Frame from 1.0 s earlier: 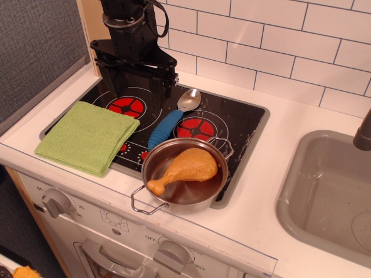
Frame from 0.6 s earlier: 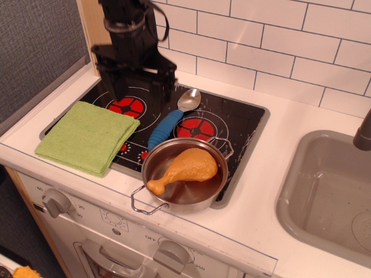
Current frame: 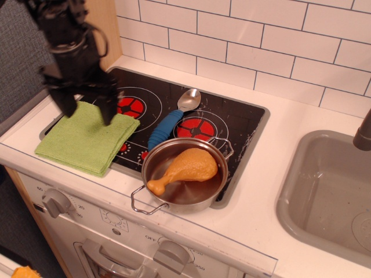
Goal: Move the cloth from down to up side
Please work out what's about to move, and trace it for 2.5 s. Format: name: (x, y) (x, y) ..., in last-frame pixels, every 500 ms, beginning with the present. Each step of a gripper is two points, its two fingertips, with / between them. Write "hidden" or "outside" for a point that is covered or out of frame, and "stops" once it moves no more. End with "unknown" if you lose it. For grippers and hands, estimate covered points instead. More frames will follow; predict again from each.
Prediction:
green folded cloth: (88, 137) (92, 131) (111, 100) (133, 84) (151, 83) (154, 83)
black robot gripper: (69, 116)/(107, 125) (71, 132)/(105, 140) (93, 100)/(126, 106) (117, 84)/(148, 89) (136, 80)/(168, 85) (144, 59)/(177, 64)

